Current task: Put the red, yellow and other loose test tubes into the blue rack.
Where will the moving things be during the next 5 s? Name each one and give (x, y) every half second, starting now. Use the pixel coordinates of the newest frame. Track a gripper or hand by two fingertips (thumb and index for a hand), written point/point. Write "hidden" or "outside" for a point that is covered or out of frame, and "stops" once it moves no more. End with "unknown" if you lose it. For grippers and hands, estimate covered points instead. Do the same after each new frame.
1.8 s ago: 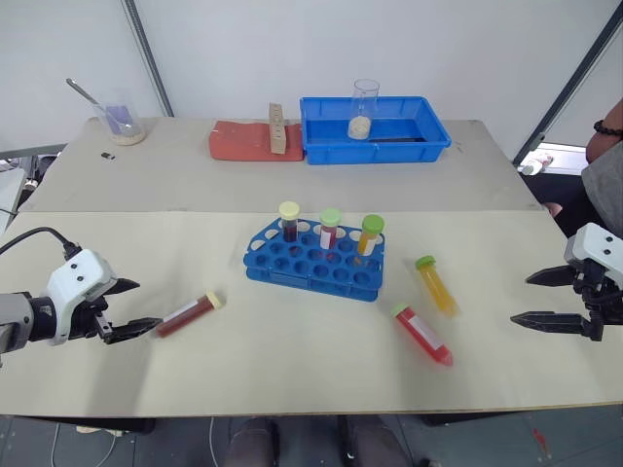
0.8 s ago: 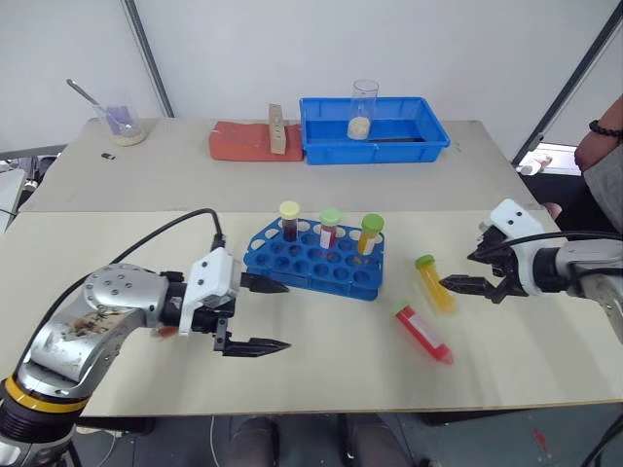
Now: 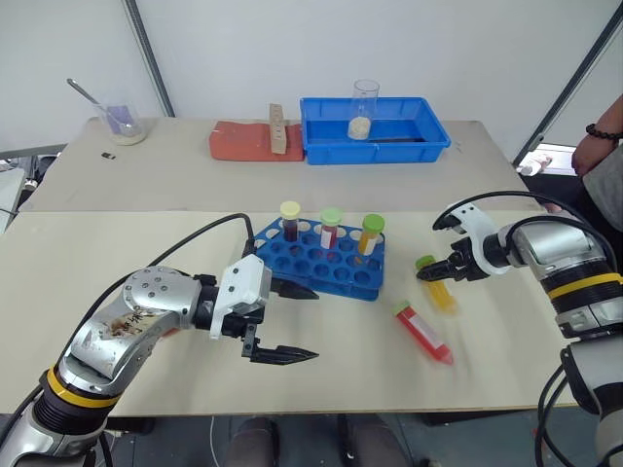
yellow test tube with green cap: (438, 286) (421, 270) (400, 251) (374, 237) (366, 244) (361, 251) (363, 261) (364, 269) (368, 270) stops
left gripper: (319, 298)/(319, 355) (312, 286)/(313, 342) (301, 270)/(303, 324) (293, 257)/(297, 308) (291, 258)/(295, 309) (289, 260)/(293, 310) (286, 263)/(290, 313) (292, 284)/(292, 338) (312, 309)/(306, 369) (327, 307)/(323, 368) (309, 284)/(311, 341)
right gripper: (433, 263)/(416, 275) (419, 247)/(401, 260) (402, 228)/(383, 240) (379, 214)/(358, 224) (374, 225)/(353, 232) (371, 235)/(349, 239) (388, 246)/(361, 257) (422, 277)/(391, 304) (428, 306)/(408, 338) (410, 300)/(408, 334) (429, 322)/(413, 341)
human hand: (581, 175)/(575, 176) (580, 176)/(574, 178) (578, 176)/(572, 179) (578, 174)/(571, 179) (576, 175)/(569, 180) (574, 175)/(566, 180) (571, 175)/(563, 180) (571, 174)/(563, 179) (577, 175)/(570, 180) (582, 175)/(574, 180) (584, 180)/(576, 183)

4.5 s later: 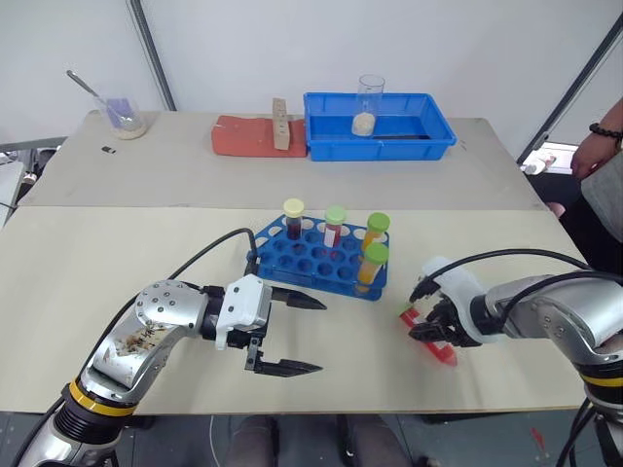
yellow test tube with green cap: (371, 269) (371, 269) (371, 269) (368, 268) (363, 265) (359, 262) stops
red test tube with light green cap: (428, 336) (430, 341) (354, 281) (325, 249) (324, 244) (323, 244) (322, 242) (319, 243) (324, 258) (313, 253) (315, 245)
left gripper: (327, 307)/(323, 368) (309, 284)/(311, 341) (266, 262)/(274, 312) (256, 257)/(264, 305) (261, 260)/(268, 309) (262, 261)/(268, 310) (260, 261)/(267, 310) (260, 260)/(266, 308) (258, 263)/(264, 311) (248, 260)/(259, 308) (246, 259)/(258, 306)
right gripper: (410, 300)/(408, 334) (429, 322)/(413, 341) (358, 269)/(340, 280) (332, 237)/(312, 245) (332, 231)/(312, 239) (332, 232)/(311, 240) (331, 232)/(311, 238) (328, 233)/(308, 239) (332, 249)/(312, 257) (321, 243)/(301, 252) (323, 234)/(302, 241)
human hand: (582, 175)/(574, 180) (584, 180)/(576, 183) (581, 180)/(572, 183) (573, 179)/(565, 182) (566, 179)/(557, 181) (562, 178)/(553, 180) stops

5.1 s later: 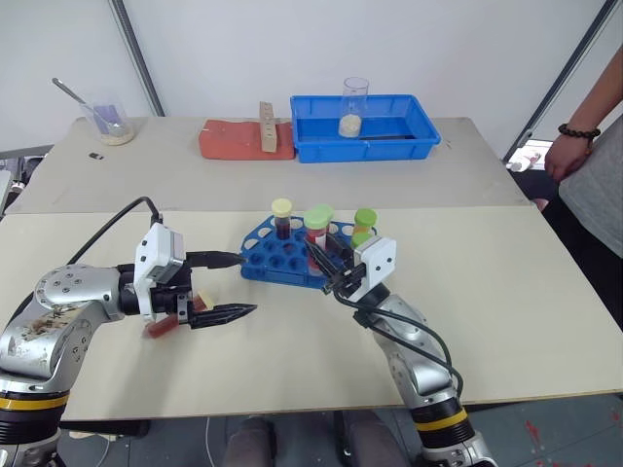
yellow test tube with green cap: (357, 259) (356, 259) (357, 259) (362, 259) (365, 258) (371, 259) (375, 260) stops
red test tube with light green cap: (316, 243) (318, 242) (318, 244) (320, 255) (322, 257) (328, 258) (331, 257) stops
dark brown test tube with cream cap: (180, 316) (180, 316) (180, 316) (180, 316) (180, 316) (186, 313) (190, 294) (192, 270) (263, 238) (299, 232) (304, 233)
left gripper: (246, 259)/(258, 306) (249, 259)/(260, 306) (255, 260)/(264, 307) (253, 254)/(266, 300) (209, 255)/(228, 297) (180, 278)/(194, 317) (188, 270)/(199, 298) (204, 253)/(212, 269) (269, 221)/(283, 234) (298, 214)/(317, 227) (302, 216)/(321, 228)
right gripper: (325, 233)/(304, 239) (328, 232)/(307, 237) (329, 234)/(308, 239) (331, 243)/(302, 255) (342, 263)/(316, 294) (348, 279)/(340, 330) (356, 283)/(351, 336) (364, 283)/(360, 336) (375, 274)/(365, 327) (384, 264)/(368, 315) (386, 261)/(368, 310)
human hand: (559, 178)/(550, 180) (559, 177)/(550, 179) (561, 177)/(552, 179) (562, 175)/(553, 177) (560, 177)/(551, 179) (568, 181)/(560, 183) (574, 184)/(566, 186) (579, 186)/(570, 188) (574, 184)/(565, 186) (582, 175)/(574, 173) outside

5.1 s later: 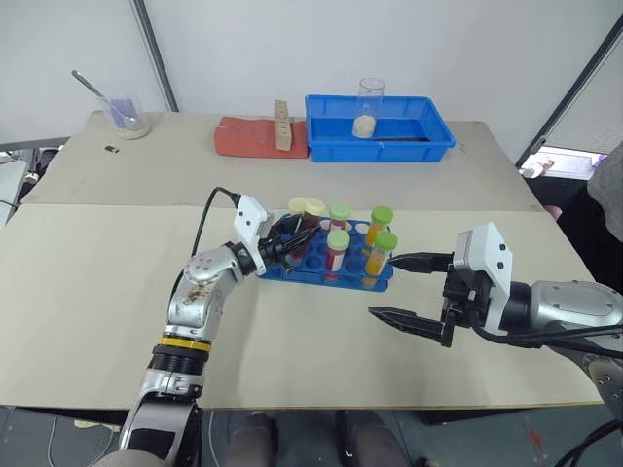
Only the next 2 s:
dark brown test tube with cream cap: (305, 233) (296, 241) (286, 252) stops
left gripper: (303, 216)/(321, 228) (292, 218)/(315, 237) (280, 220)/(309, 248) (234, 232)/(269, 261) (201, 267)/(234, 296)
right gripper: (386, 261)/(368, 309) (388, 254)/(366, 301) (389, 247)/(365, 293) (400, 264)/(375, 299) (399, 282)/(378, 317)

